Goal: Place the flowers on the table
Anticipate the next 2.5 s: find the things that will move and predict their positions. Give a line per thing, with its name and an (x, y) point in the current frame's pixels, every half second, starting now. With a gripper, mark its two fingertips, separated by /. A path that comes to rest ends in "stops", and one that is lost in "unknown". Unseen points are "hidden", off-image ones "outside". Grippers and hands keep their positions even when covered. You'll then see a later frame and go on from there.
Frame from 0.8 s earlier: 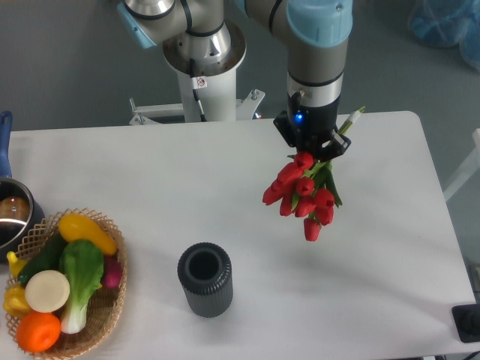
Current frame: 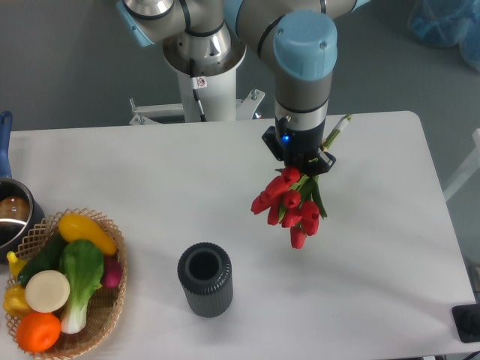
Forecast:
bunch of red tulips: (296, 193) (285, 206) (275, 229) (269, 243) (265, 245) (265, 245)
gripper: (298, 176)/(297, 175) (283, 185)/(282, 184) (276, 222)/(273, 221) (284, 229)/(256, 215) (296, 214)/(256, 197) (310, 193)/(267, 179)

